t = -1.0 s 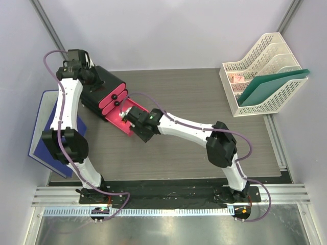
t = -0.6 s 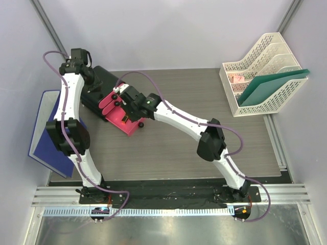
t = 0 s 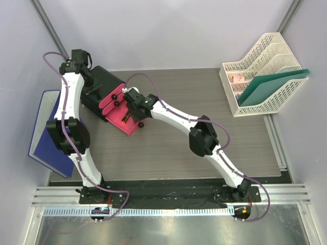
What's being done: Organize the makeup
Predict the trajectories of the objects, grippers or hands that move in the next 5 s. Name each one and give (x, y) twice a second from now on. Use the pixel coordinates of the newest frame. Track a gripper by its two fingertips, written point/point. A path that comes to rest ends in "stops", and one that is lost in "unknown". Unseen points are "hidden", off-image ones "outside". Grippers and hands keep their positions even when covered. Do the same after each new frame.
pink drawer with black knob: (127, 116) (127, 116) (127, 116) (124, 115) (115, 109) (110, 104) (107, 102) stops
black and gold lipstick: (127, 117) (127, 117) (127, 117) (125, 116) (117, 110) hidden hidden hidden hidden hidden hidden
black and gold lipstick: hidden hidden (139, 110) (137, 110) (128, 104) (123, 100) hidden hidden hidden hidden hidden
robot's left gripper: (98, 94)/(98, 94) (98, 94)/(98, 94) (98, 94)/(98, 94) (99, 94)/(99, 94) (99, 94)/(99, 94) (99, 94)/(99, 94) (99, 94)/(99, 94) (99, 94)/(99, 94) (94, 82)/(104, 77) (109, 93)/(125, 88) (119, 106)/(135, 103)
robot's right gripper: (135, 120)/(140, 118) (136, 120)/(147, 116) (149, 123)/(149, 123) (142, 127)/(142, 127) (131, 117)/(131, 117) (125, 110)/(125, 110) (124, 109)/(124, 109) (126, 108)/(126, 108) (148, 92)/(149, 92) (173, 106)/(190, 108) (189, 118)/(207, 120)

